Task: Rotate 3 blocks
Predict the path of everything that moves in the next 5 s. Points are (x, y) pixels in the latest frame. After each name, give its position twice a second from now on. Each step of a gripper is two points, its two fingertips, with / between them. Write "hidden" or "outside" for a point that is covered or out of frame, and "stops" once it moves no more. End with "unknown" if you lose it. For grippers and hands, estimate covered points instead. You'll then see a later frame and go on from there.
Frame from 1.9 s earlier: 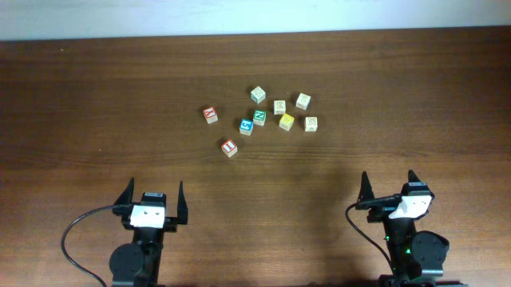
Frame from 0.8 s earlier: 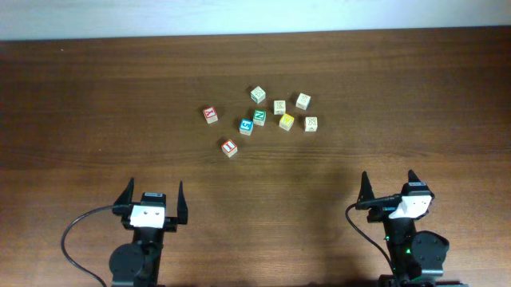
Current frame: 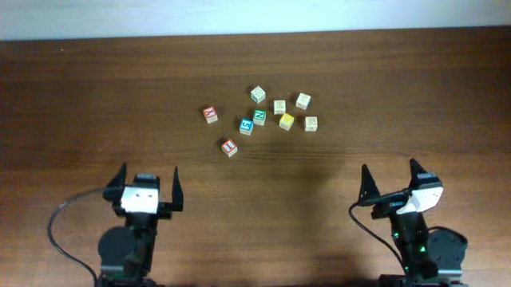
cream wooden block: (311, 124) (311, 124) (311, 124) hidden (299, 163) (303, 168) (304, 169) (304, 169) (305, 170) (308, 168) (309, 168)
yellow wooden block: (287, 122) (287, 122) (287, 122) (287, 122) (287, 122) (287, 122) (286, 131) (285, 142) (285, 170) (293, 169) (294, 167)
robot's left gripper: (128, 167)/(175, 169) (144, 76)/(187, 85) (162, 86)/(200, 92) (153, 99)/(192, 95) stops
robot's right gripper: (365, 168)/(408, 162) (348, 108)/(387, 103) (296, 114)/(321, 115) (303, 122)/(315, 123) (294, 152)/(302, 152) (290, 152)/(310, 152) (279, 110)/(296, 114) (283, 130)/(290, 130) (275, 171)/(283, 170) (290, 158)/(298, 157) (285, 156)/(297, 155)

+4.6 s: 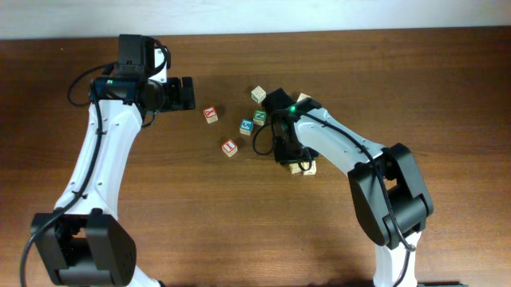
cream wooden block: (309, 167) (309, 168) (310, 169) (310, 169) (314, 169) (319, 169) stops
yellow wooden block: (295, 167) (294, 168) (294, 169) (294, 169) (301, 168) (306, 167) stops
blue wooden block: (246, 127) (246, 127) (246, 127) (246, 127) (246, 127) hidden hidden (279, 156) (290, 166) stops
robot's right gripper: (288, 159)/(300, 157) (285, 149)/(295, 149) (293, 156)/(293, 156) (281, 155)/(282, 155) (293, 165)/(293, 164) (235, 121)/(254, 122) (242, 123)/(250, 124) (278, 159)/(284, 159) (285, 165)/(296, 165) (299, 138)/(305, 138) (334, 158)/(335, 158)

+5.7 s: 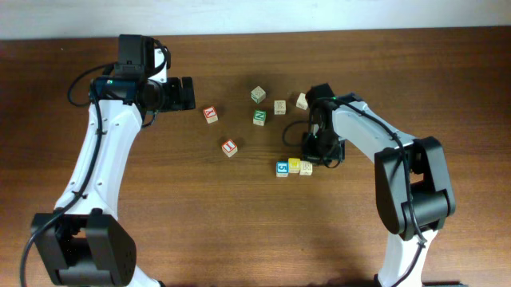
robot's left gripper: (153, 99)/(192, 95) (153, 99)/(192, 95) (153, 99)/(191, 95) (153, 99)/(191, 95) (153, 99)/(191, 95) (153, 99)/(192, 95) (152, 99)/(191, 95) (192, 106)/(197, 105) (258, 147)/(258, 147) (271, 164)/(271, 164) (276, 162)/(276, 162)
robot's right gripper: (313, 162)/(314, 162) (290, 148)/(291, 148) (288, 157)/(289, 157) (289, 157)/(289, 157) (301, 151)/(301, 152) (303, 156)/(303, 156) (323, 150)/(323, 150) (317, 158)/(317, 158) (316, 160)/(316, 160) (316, 160)/(316, 160) (313, 170)/(313, 170)

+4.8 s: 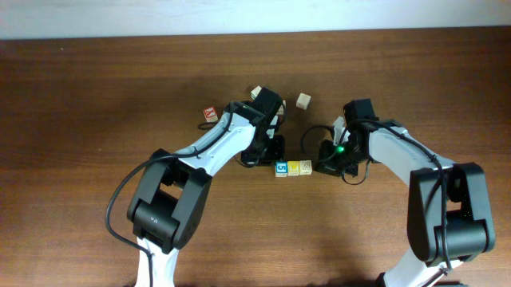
cream wooden block: (306, 167) (303, 169) (303, 169) (303, 169) (302, 169) (299, 168) (292, 165) (281, 163) (268, 167) stops
yellow wooden block: (293, 168) (291, 168) (291, 168) (291, 168) (290, 168) (287, 168) (280, 164) (273, 162) stops
blue wooden block: (281, 169) (279, 167) (279, 167) (279, 167) (278, 167) (275, 166) (268, 163) (264, 162) hidden (270, 158) (271, 158)
robot's left gripper: (275, 163)/(275, 163) (274, 161)/(274, 161) (269, 162)/(269, 162) (273, 164)/(273, 164) (272, 165)/(272, 165) (272, 164)/(272, 164) (264, 161)/(264, 161) (258, 159)/(258, 159) (265, 160)/(265, 160) (249, 122)/(249, 122) (232, 86)/(232, 86)
robot's right gripper: (316, 168)/(316, 168) (310, 171)/(310, 171) (314, 166)/(314, 166) (309, 170)/(309, 171) (309, 171)/(309, 171) (308, 169)/(308, 169) (298, 167)/(298, 167) (289, 159)/(289, 159) (270, 154)/(270, 154) (268, 154)/(268, 154) (268, 150)/(271, 150)

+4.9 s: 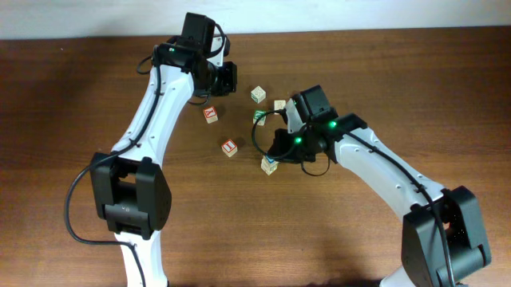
robot's left gripper: (233, 86)/(233, 86) (208, 53)/(208, 53) (165, 54)/(210, 50) (165, 54)/(210, 50) (165, 54)/(210, 51) (165, 54)/(210, 51) (165, 54)/(210, 51) (167, 52)/(211, 60) (166, 116)/(207, 133) (148, 169)/(191, 183) (141, 175)/(184, 185)
robot's right gripper: (269, 155)/(271, 155) (292, 120)/(307, 120) (377, 166)/(430, 159) (415, 147)/(477, 150) (384, 157)/(432, 156) (366, 172)/(408, 172) stops

